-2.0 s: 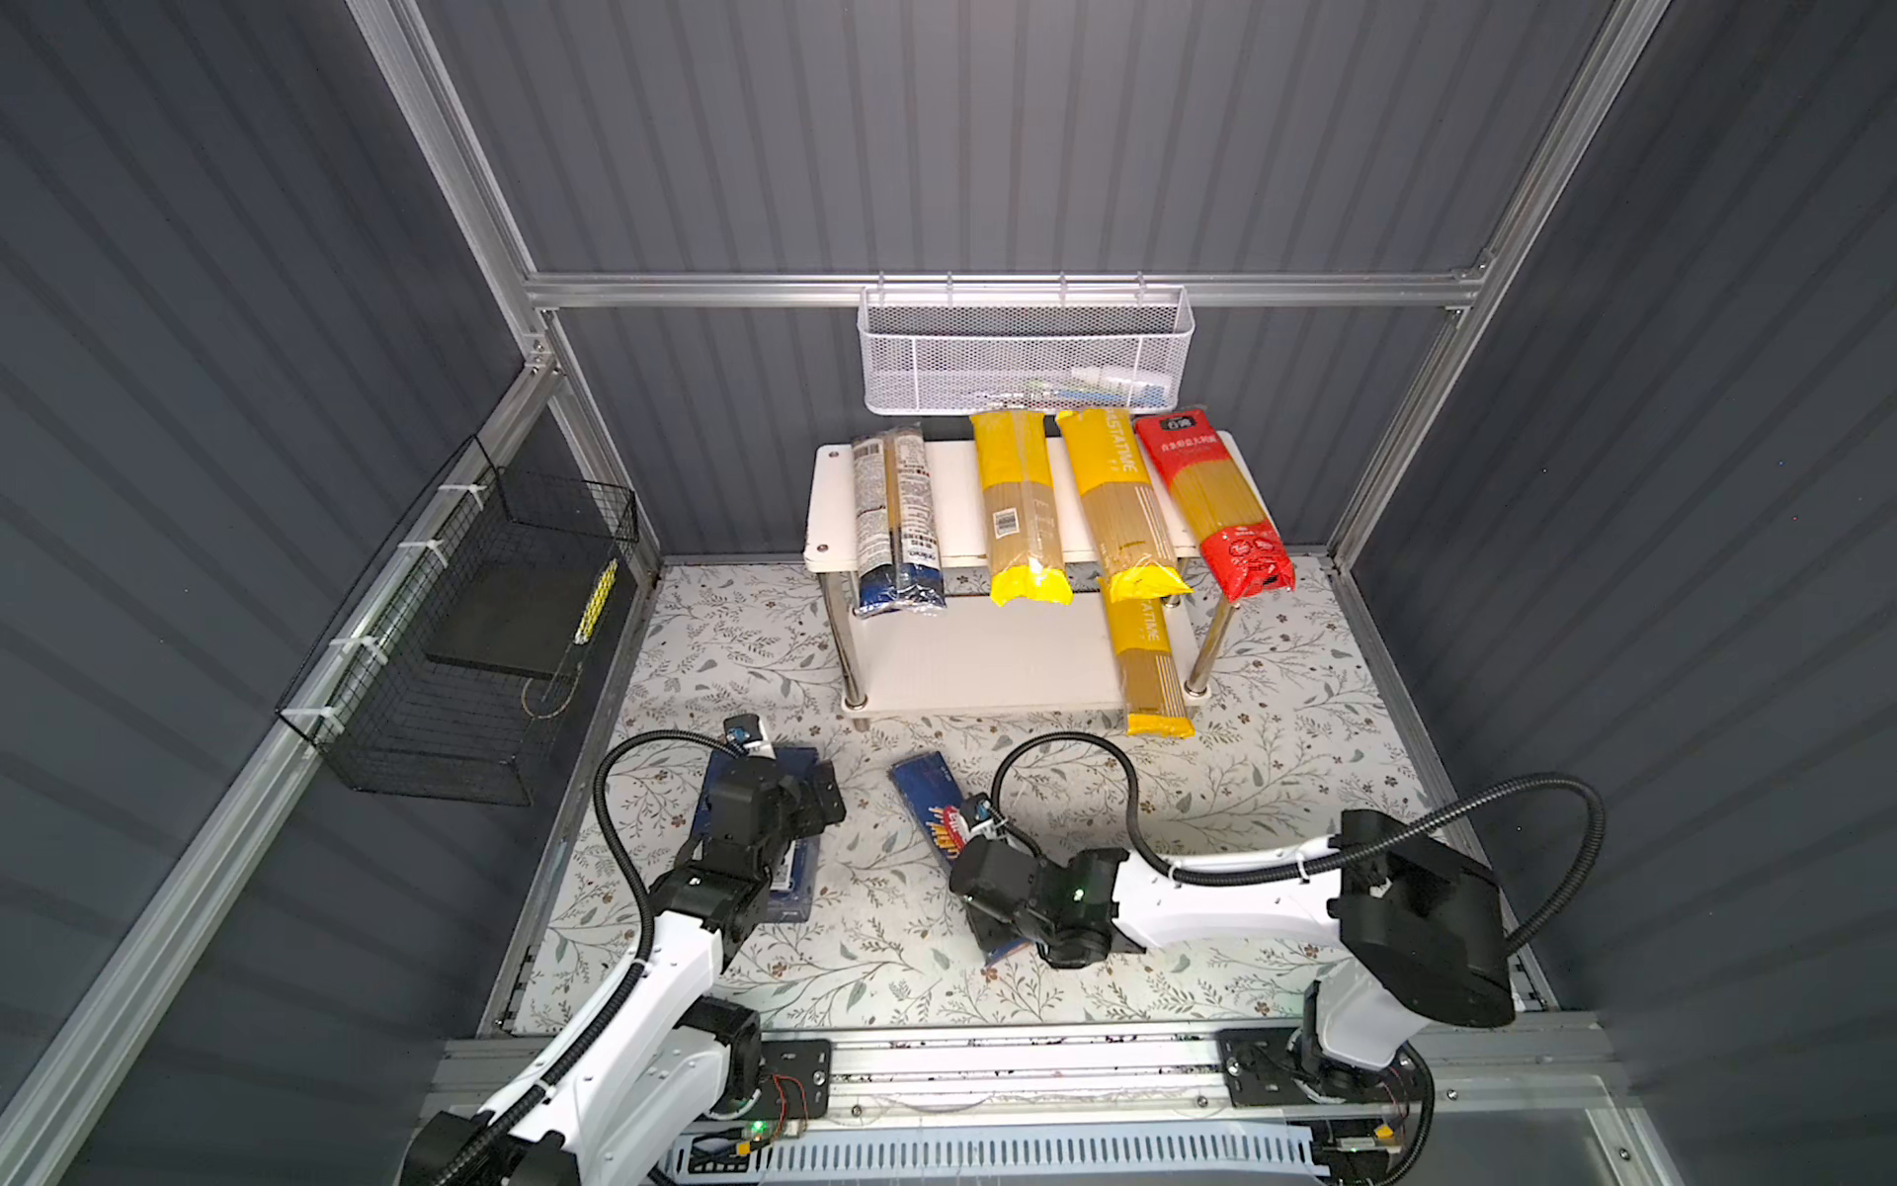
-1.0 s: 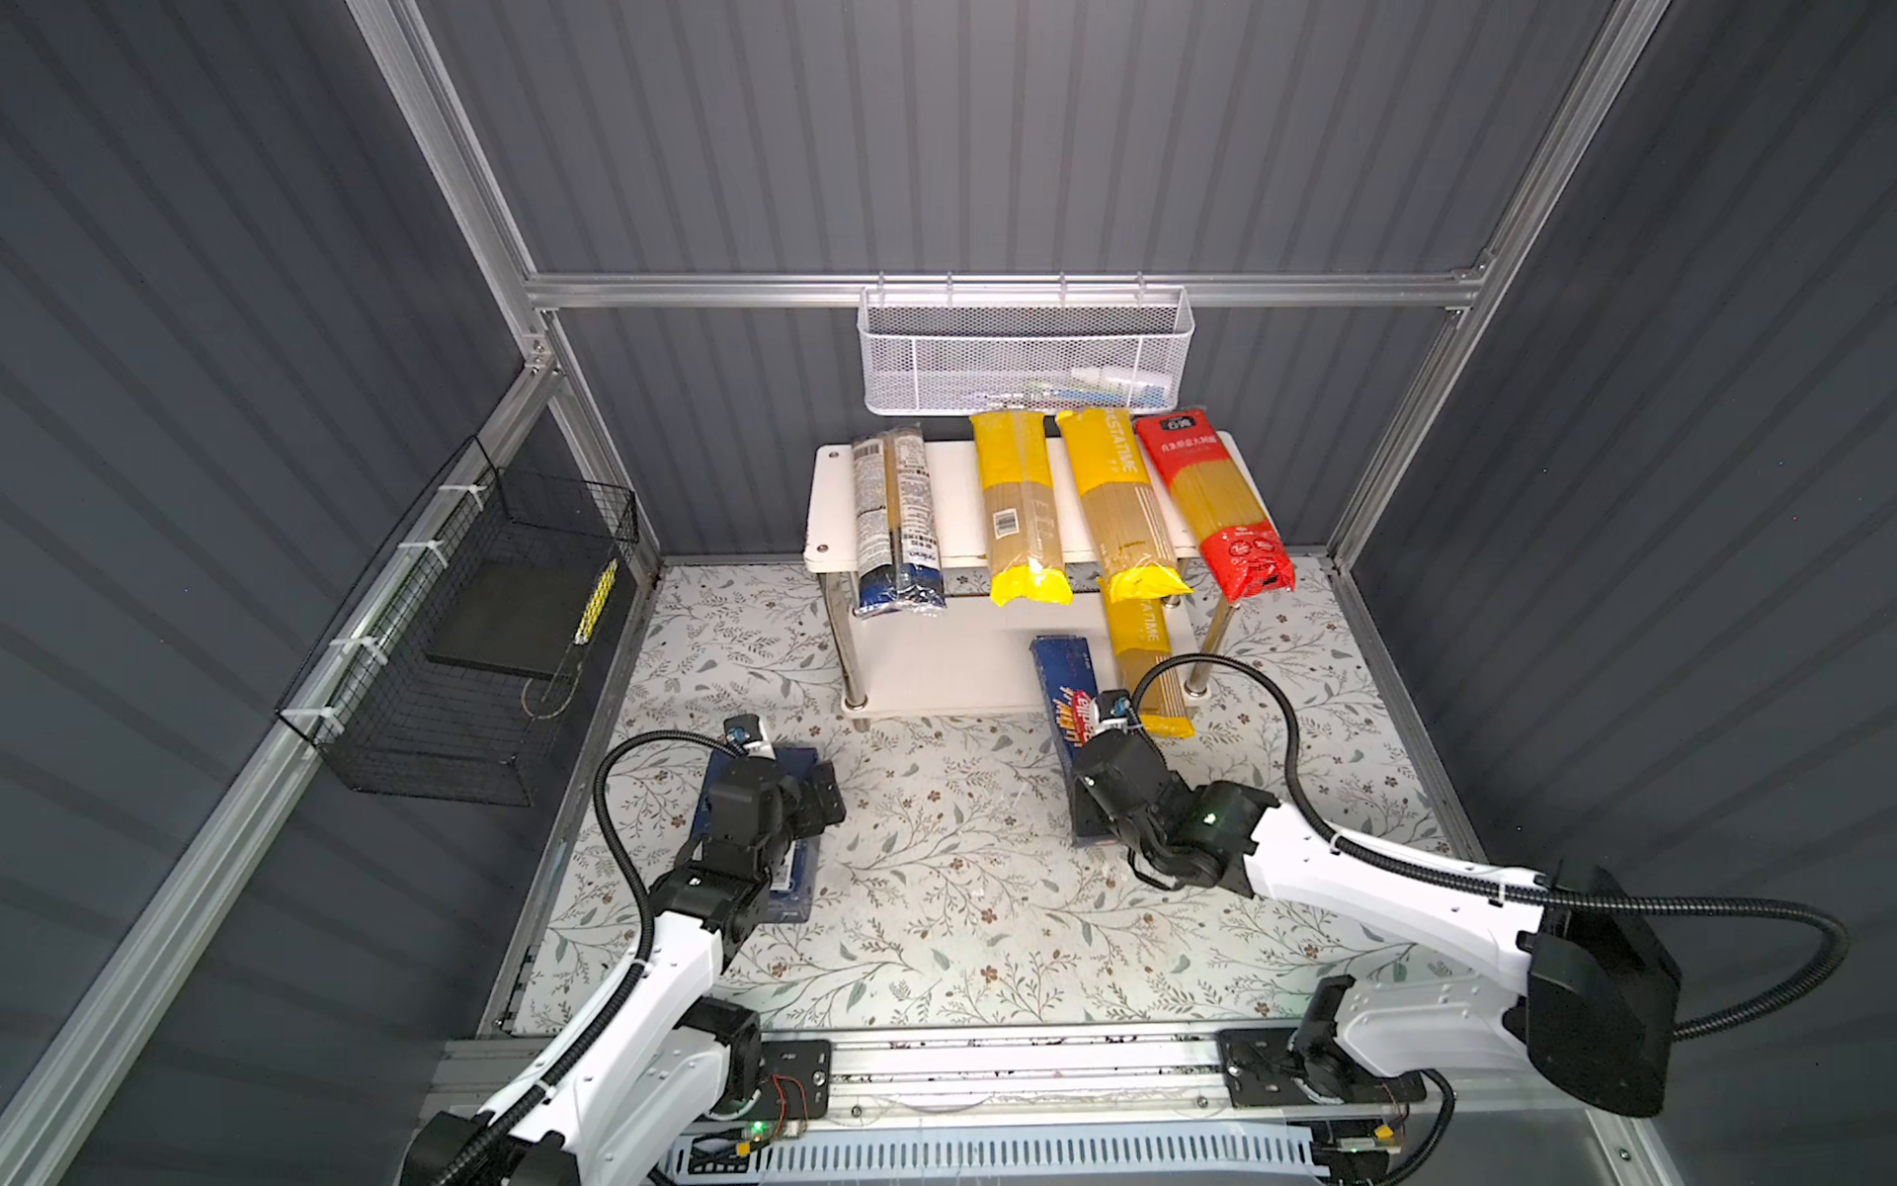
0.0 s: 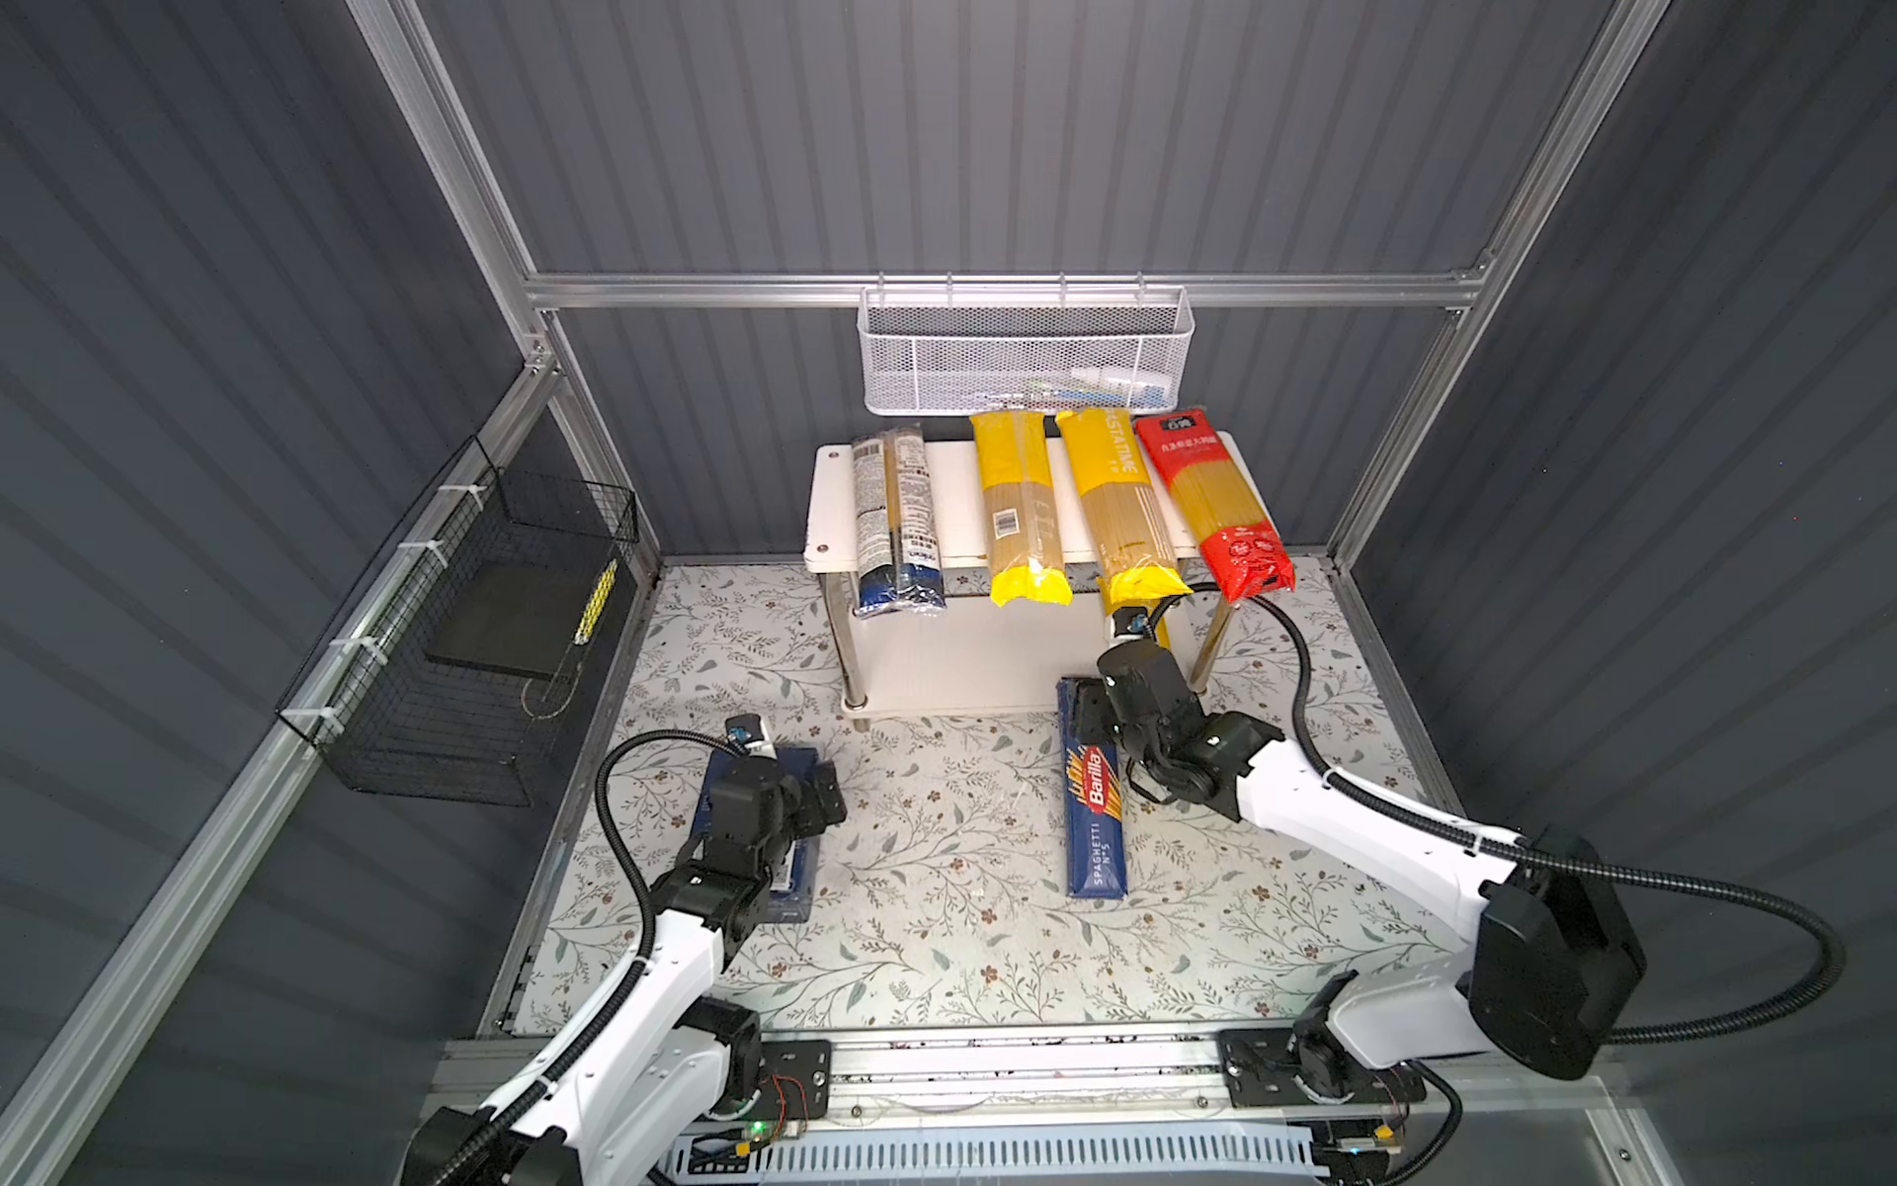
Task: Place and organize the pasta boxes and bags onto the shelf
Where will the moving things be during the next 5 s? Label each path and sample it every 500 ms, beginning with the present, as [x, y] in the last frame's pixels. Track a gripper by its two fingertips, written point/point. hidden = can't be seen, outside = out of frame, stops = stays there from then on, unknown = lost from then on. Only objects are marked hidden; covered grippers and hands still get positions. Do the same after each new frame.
narrow blue spaghetti box: [1091, 789] [1091, 795] [1091, 795] [1091, 795] [1091, 795] [1091, 795] [1091, 795] [1094, 792] [1094, 767] [1089, 707] [1089, 666]
robot's right gripper: [1070, 690]/[1117, 689] [1054, 800]/[1131, 795] [1059, 820]/[1136, 817] [1060, 835]/[1135, 832] [1058, 838]/[1133, 837] [1056, 835]/[1125, 836] [1064, 833]/[1122, 834] [1074, 831]/[1115, 832] [1075, 814]/[1111, 814] [1071, 732]/[1107, 732] [1066, 700]/[1100, 699]

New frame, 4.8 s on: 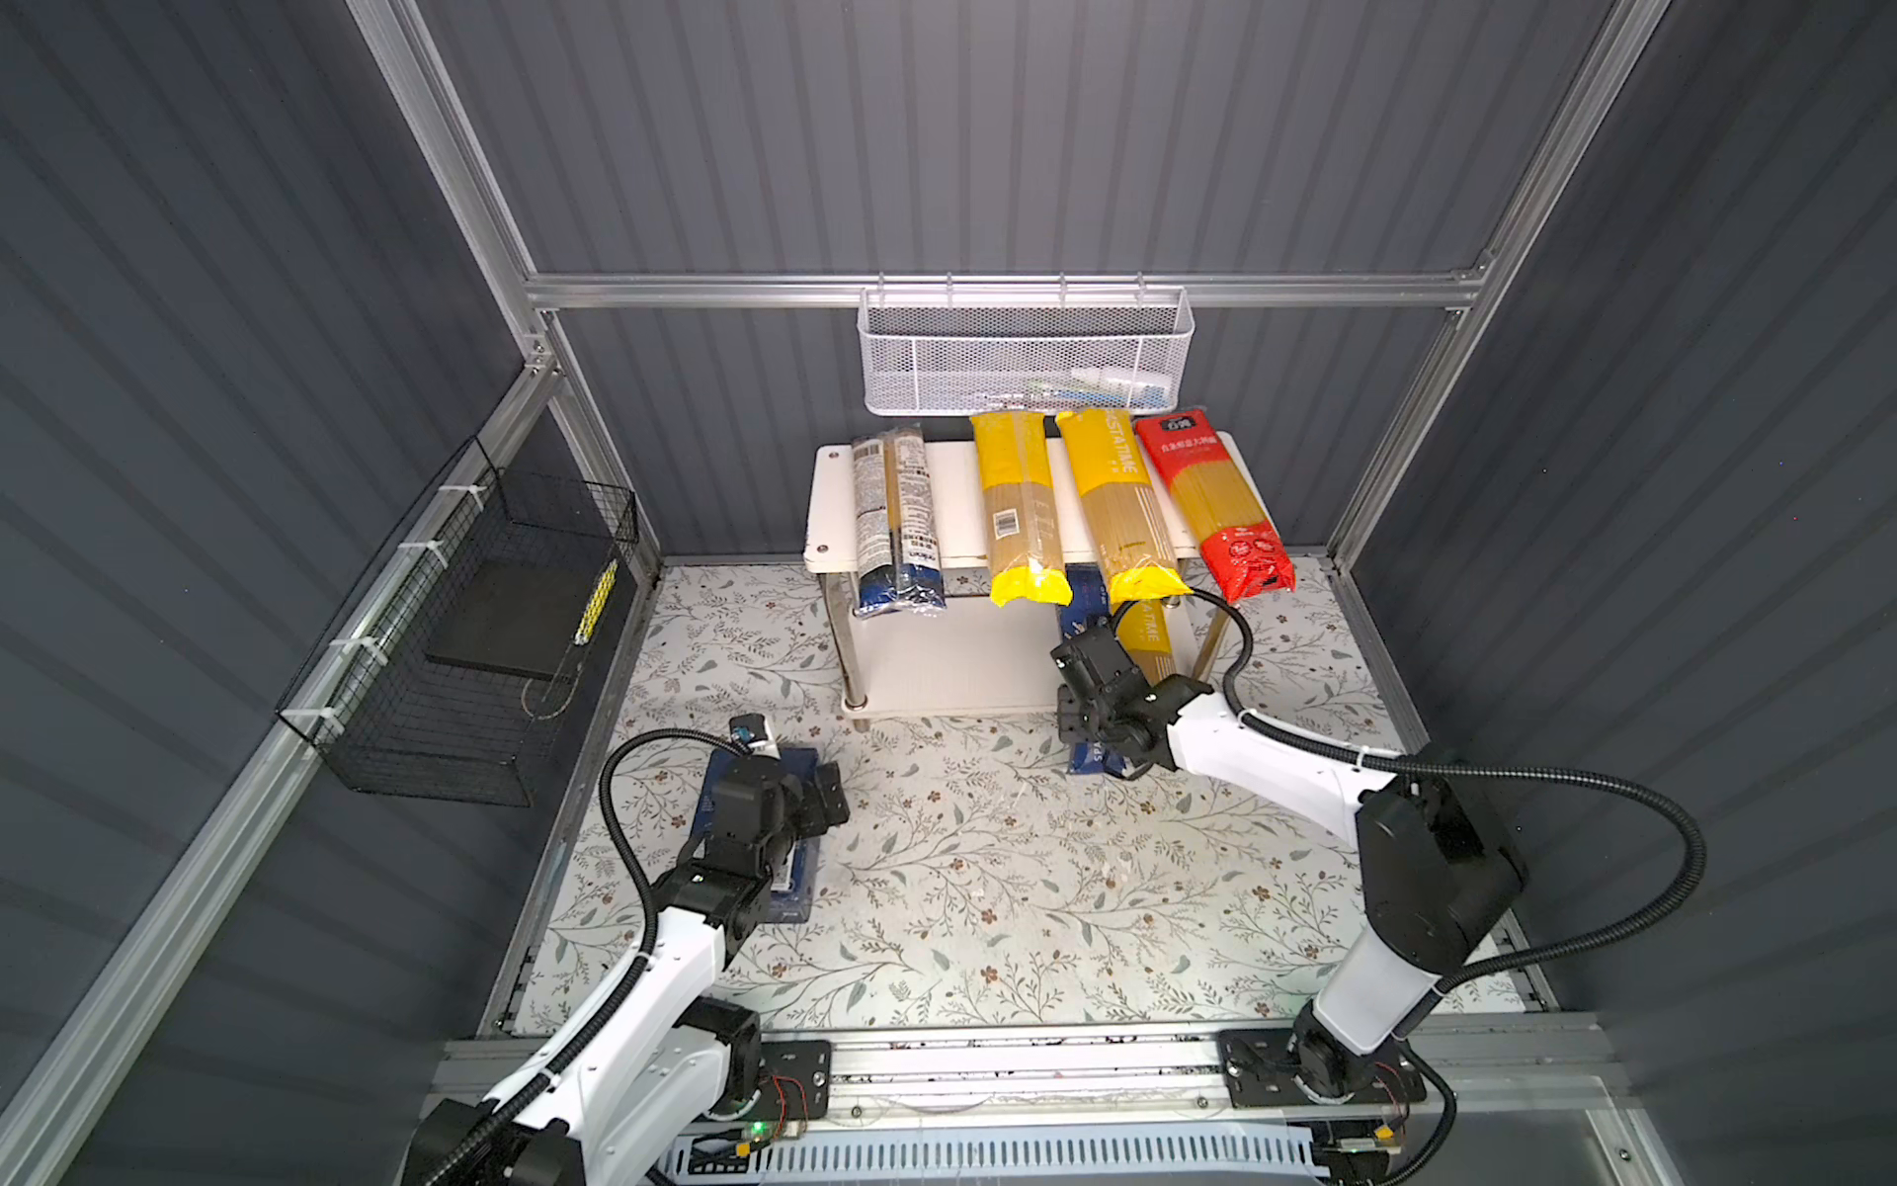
robot's left gripper: [762, 783]/[835, 767] [763, 783]/[836, 767] [763, 783]/[836, 767] [762, 781]/[835, 765] [759, 778]/[833, 761] [759, 779]/[833, 762] [754, 779]/[828, 762] [723, 767]/[801, 738] [708, 787]/[781, 749] [689, 789]/[758, 743] [675, 829]/[743, 778]
robot's right gripper: [1069, 705]/[1104, 704] [1064, 684]/[1100, 684] [1062, 675]/[1109, 678] [1059, 717]/[1114, 717] [1029, 754]/[1085, 752] [1025, 761]/[1082, 760] [1001, 803]/[1064, 790] [975, 829]/[1044, 805] [923, 779]/[980, 752] [870, 742]/[912, 713] [929, 849]/[968, 809]

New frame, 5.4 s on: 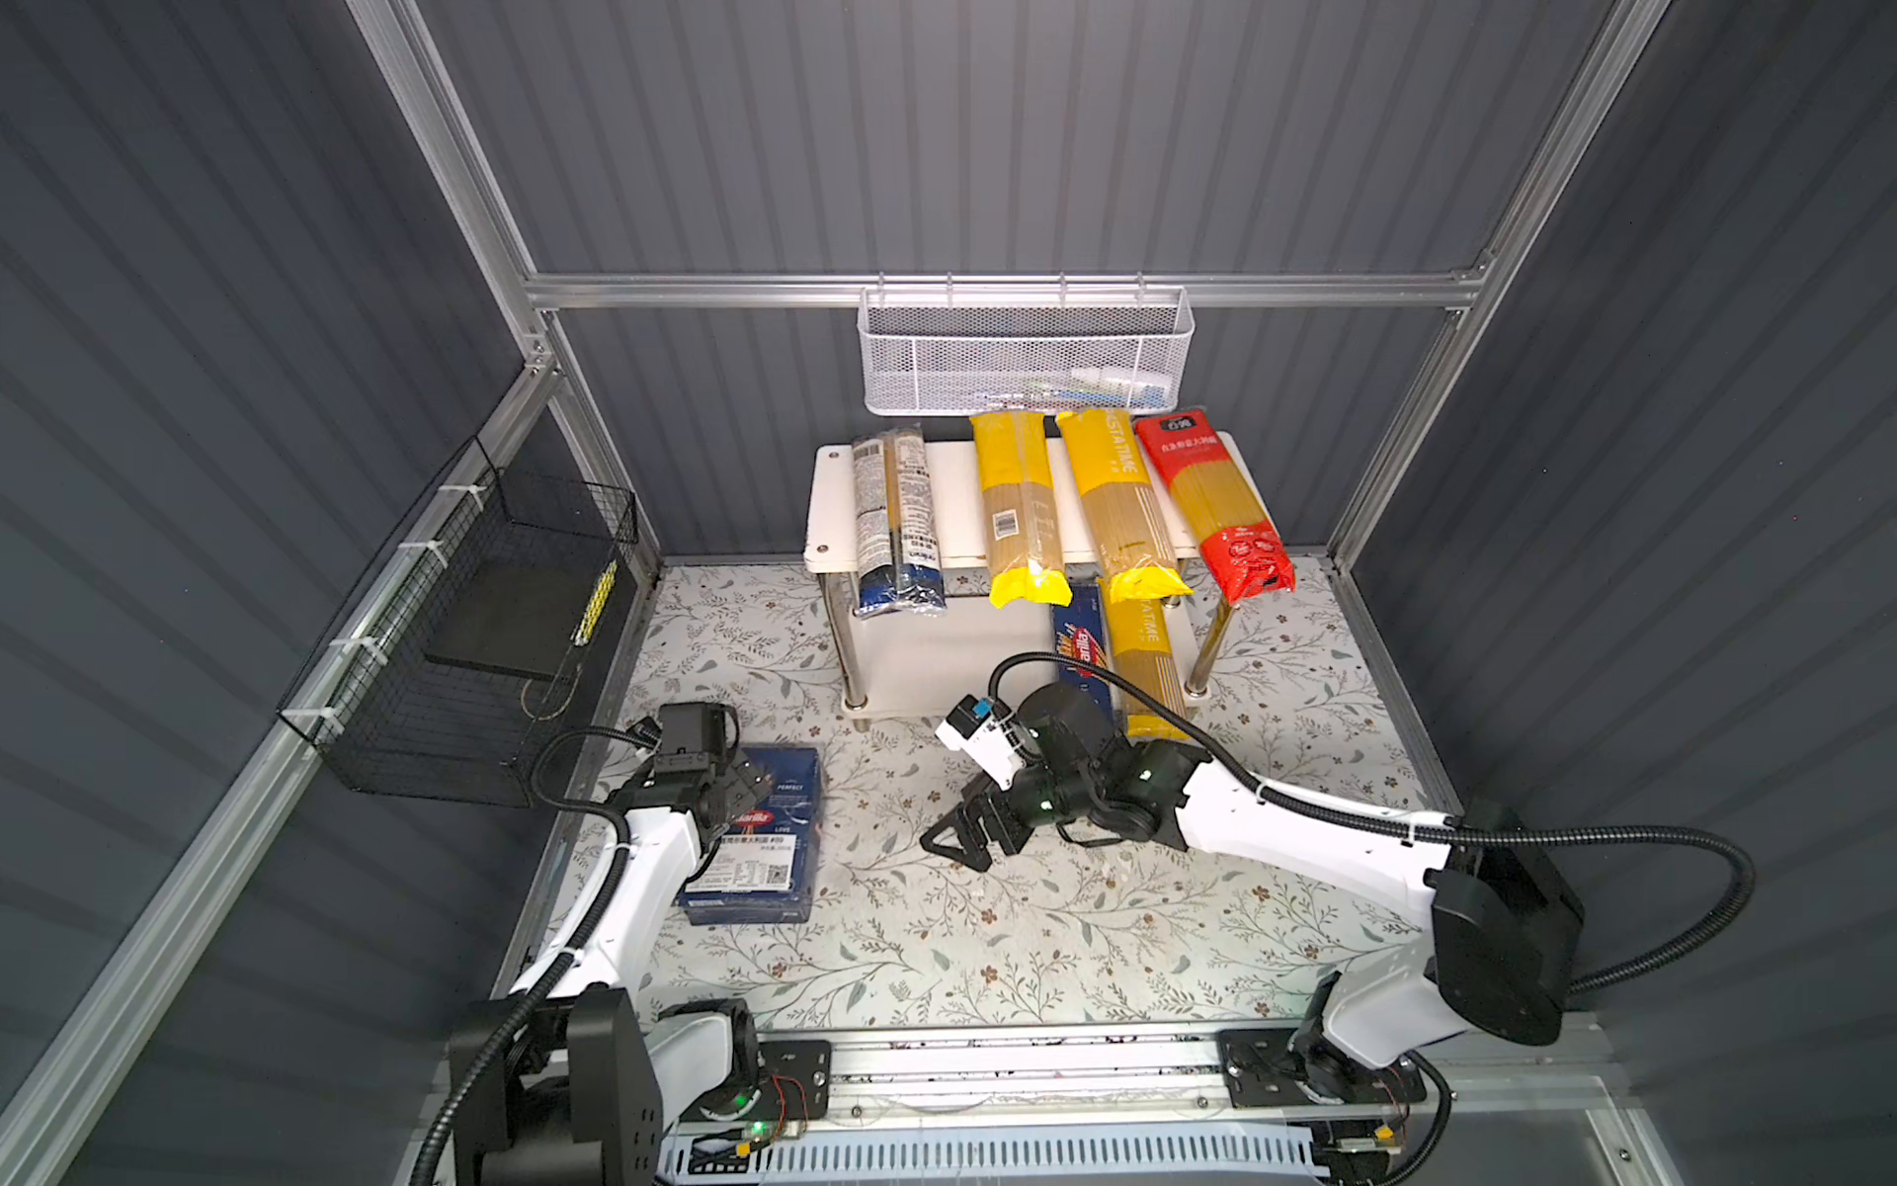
wide blue pasta box: [756, 833] [767, 834] [791, 836] [839, 833] [839, 833] [840, 833] [858, 835] [886, 829] [911, 822] stops
robot's left gripper: [668, 835]/[736, 784] [682, 825]/[747, 776] [735, 852]/[791, 800] [776, 873]/[837, 828] [737, 782]/[807, 745] [732, 755]/[794, 719] [778, 773]/[837, 743] [804, 804]/[862, 775] [831, 834]/[893, 808] [807, 846]/[873, 816] [813, 838]/[879, 812]
robot's right gripper: [924, 844]/[962, 799] [898, 862]/[942, 822] [872, 866]/[920, 824] [908, 886]/[957, 848] [897, 872]/[949, 857] [901, 878]/[952, 883] [878, 878]/[928, 885] [902, 863]/[955, 871] [936, 818]/[992, 821] [966, 825]/[1025, 823] [964, 845]/[1021, 843]

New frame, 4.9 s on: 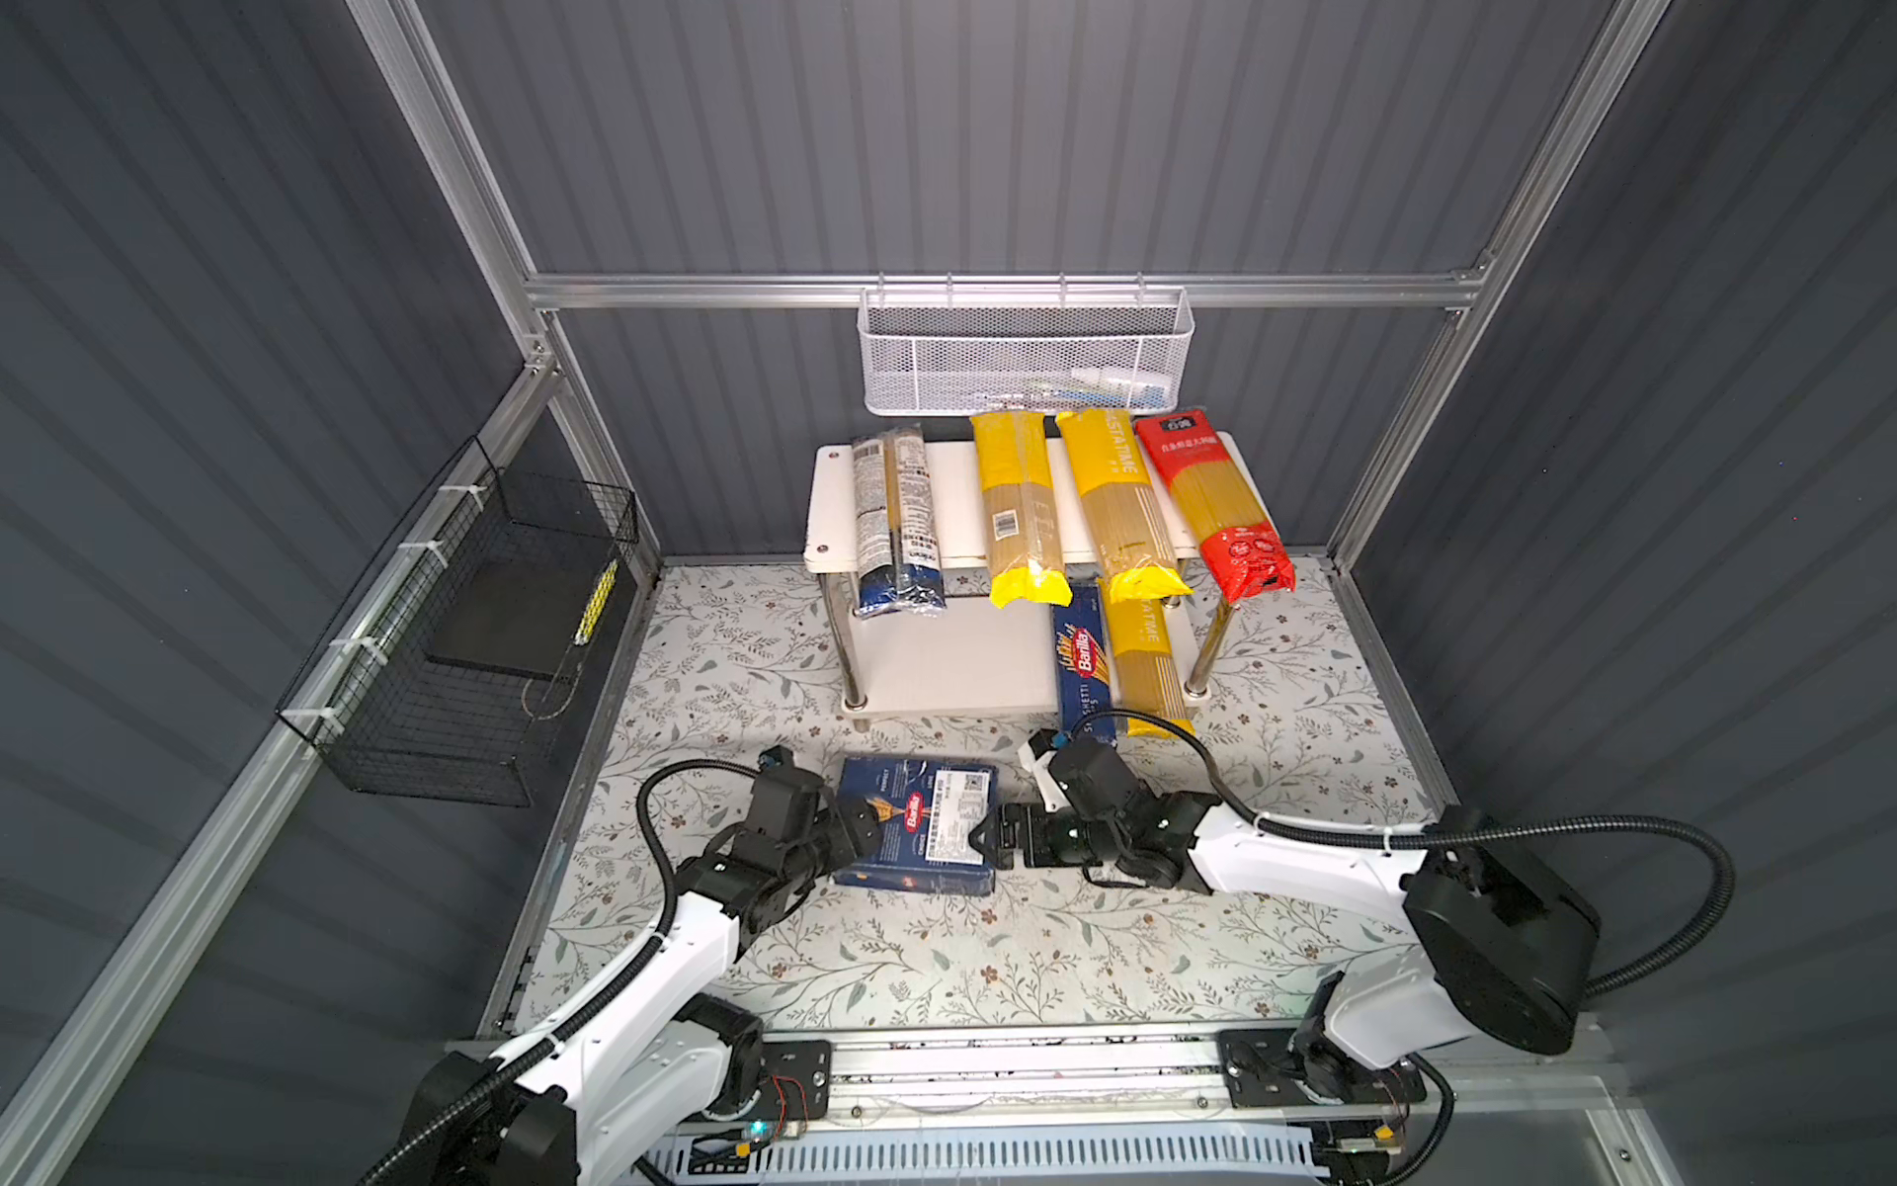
wide blue pasta box: [916, 821] [920, 821] [922, 821] [922, 821] [926, 820] [937, 818] [955, 816] [955, 813] [954, 802] [952, 786] [952, 757]
robot's left gripper: [808, 842]/[874, 814] [835, 818]/[898, 798] [844, 819]/[906, 805] [836, 833]/[899, 818] [846, 834]/[908, 818] [866, 829]/[928, 819] [884, 823]/[949, 817] [884, 822]/[951, 817] [880, 814]/[948, 810] [884, 787]/[953, 784] [884, 759]/[955, 759]
robot's right gripper: [972, 840]/[1029, 839] [950, 841]/[1006, 839] [938, 830]/[995, 826] [943, 826]/[1001, 820] [944, 829]/[1002, 824] [948, 820]/[1007, 818] [960, 816]/[1021, 814] [954, 802]/[1016, 799] [950, 791]/[1011, 786] [951, 781]/[1014, 775] [949, 753]/[1013, 747]

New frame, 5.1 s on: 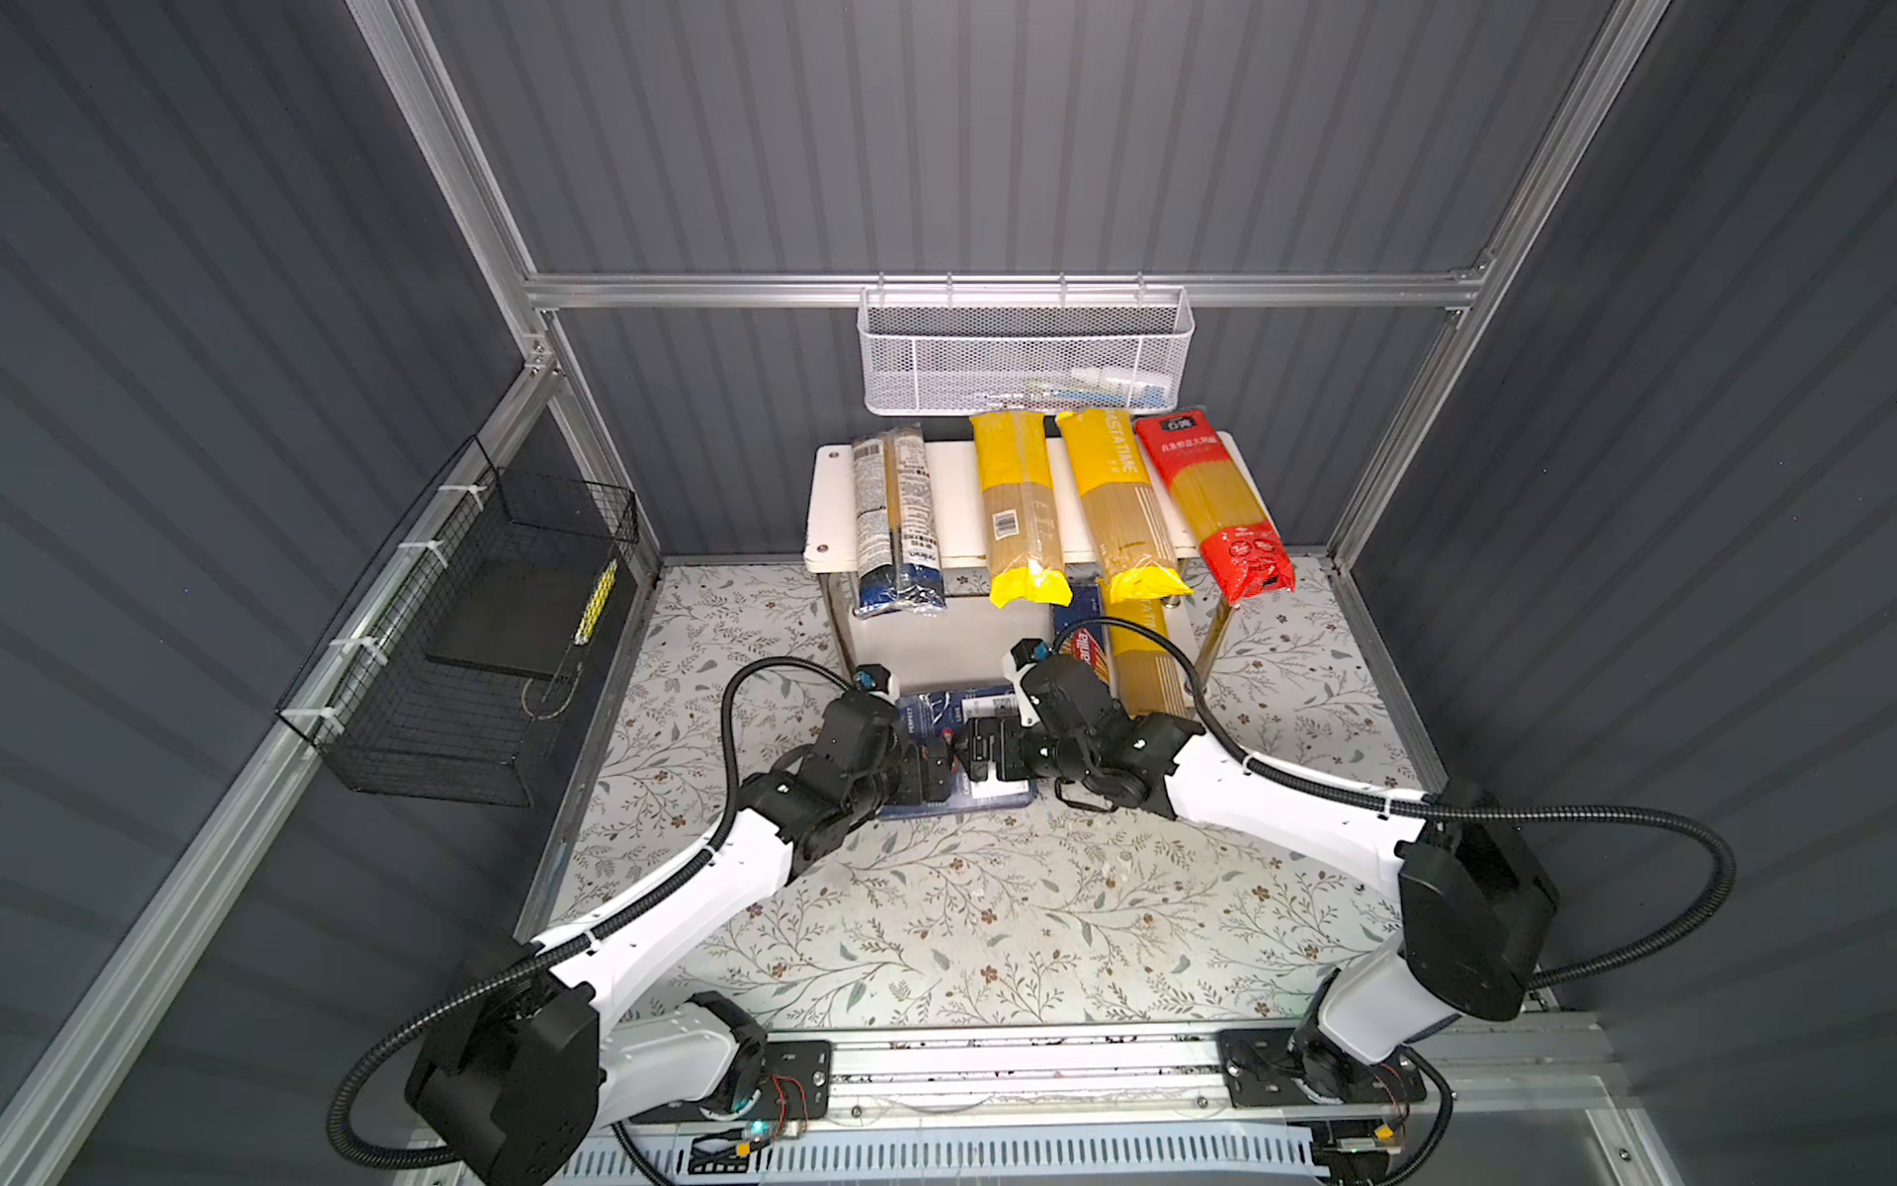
wide blue pasta box: [952, 750] [957, 726] [960, 711] [958, 694] [952, 681] stops
robot's left gripper: [883, 755]/[955, 755] [887, 732]/[960, 737] [891, 717]/[963, 725] [890, 693]/[963, 703] [879, 668]/[951, 673] [883, 654]/[953, 658] [876, 639]/[948, 643] [875, 639]/[946, 644] [875, 635]/[946, 640] [857, 646]/[931, 649] [817, 705]/[894, 700]
robot's right gripper: [949, 747]/[1013, 741] [952, 721]/[1016, 717] [955, 707]/[1019, 702] [957, 685]/[1021, 681] [949, 676]/[1012, 672] [949, 671]/[1011, 668] [947, 655]/[1009, 654] [950, 661]/[1012, 657] [959, 670]/[1023, 661] [949, 763]/[1009, 735] [884, 821]/[935, 784]

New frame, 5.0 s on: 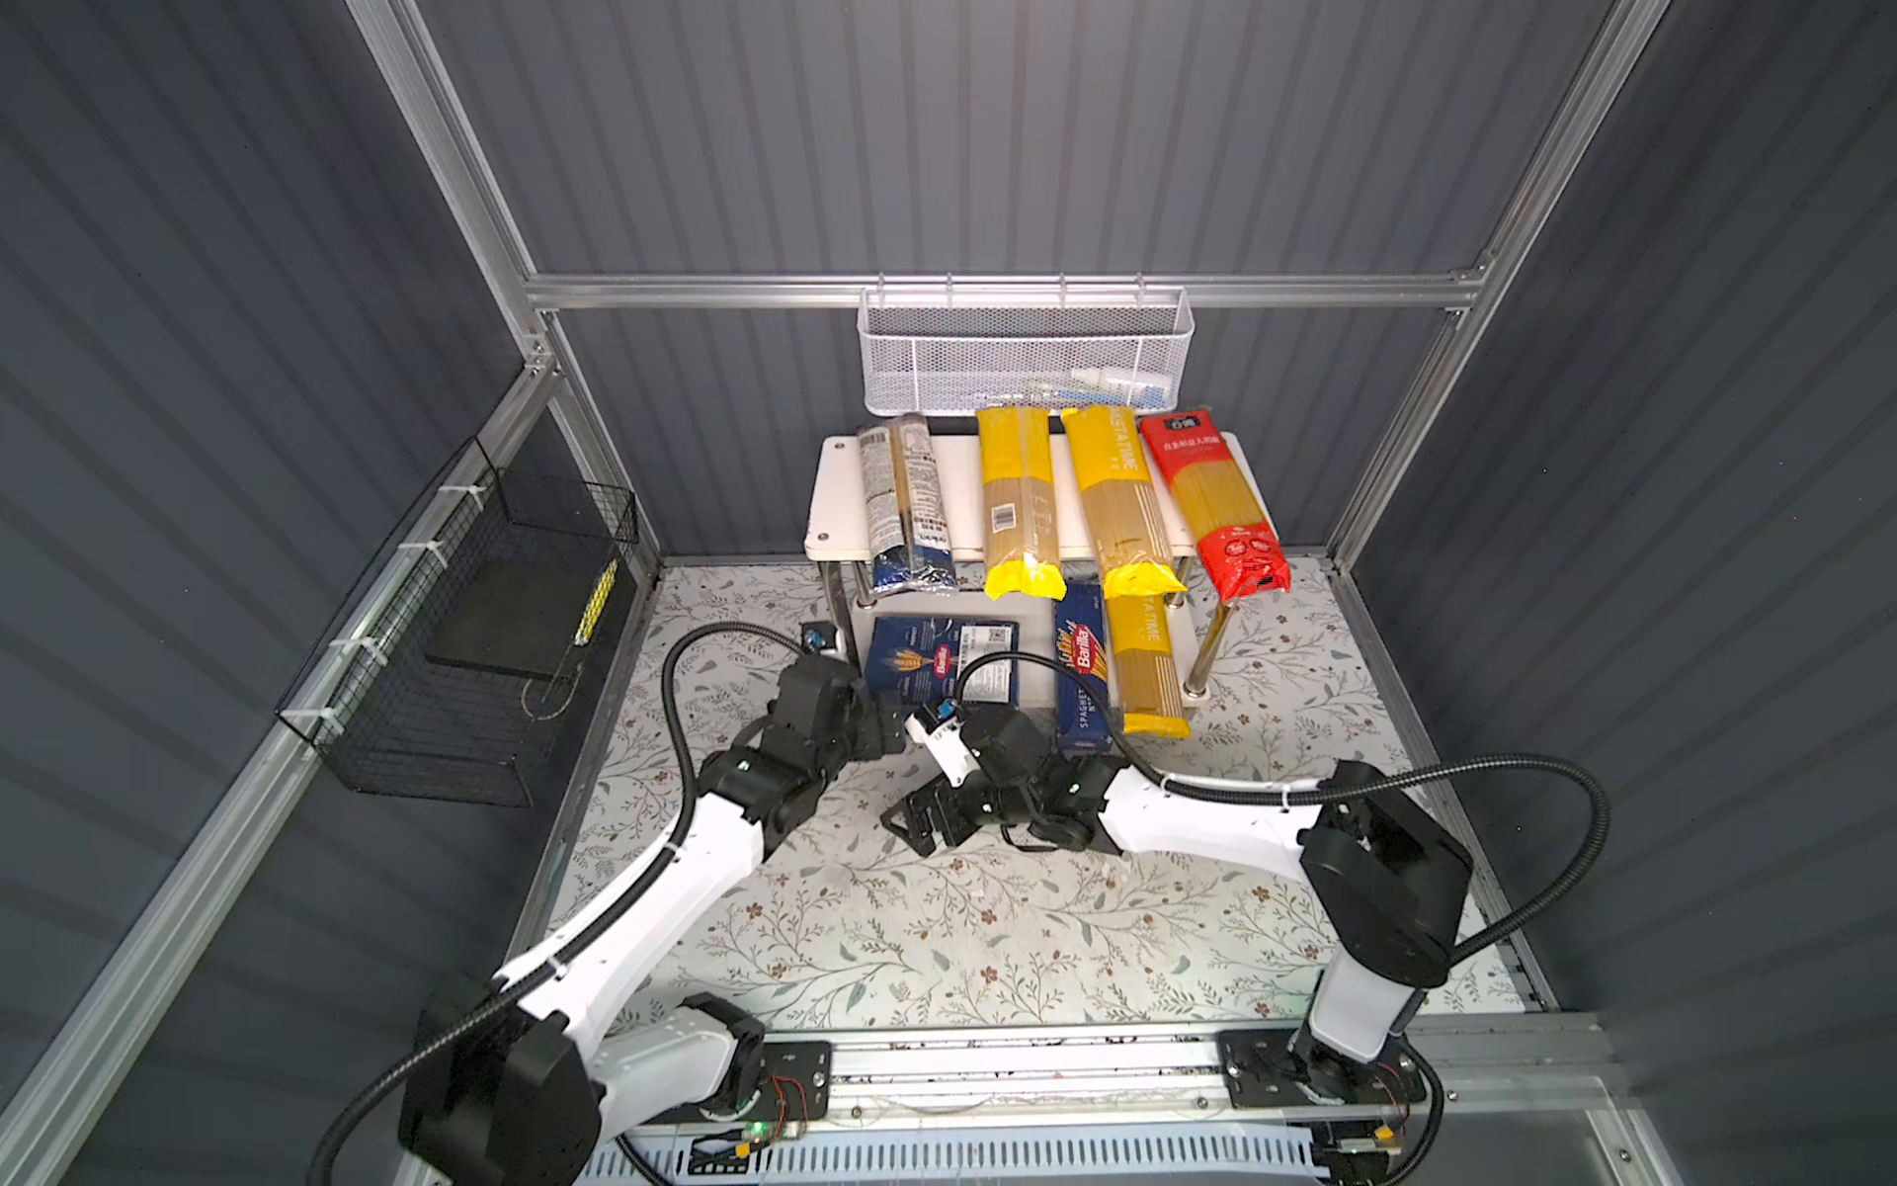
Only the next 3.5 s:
robot's left gripper: [817, 705]/[894, 700] [765, 767]/[845, 749] [732, 780]/[814, 755] [732, 776]/[813, 751] [703, 770]/[778, 739] [695, 750]/[768, 728] [730, 729]/[799, 722] [734, 723]/[803, 716]
robot's right gripper: [884, 821]/[935, 784] [855, 796]/[906, 760] [875, 754]/[926, 724] [878, 740]/[929, 710] [1016, 743]/[1084, 723] [1245, 756]/[1324, 784] [1277, 728]/[1350, 755] [1245, 701]/[1318, 715]

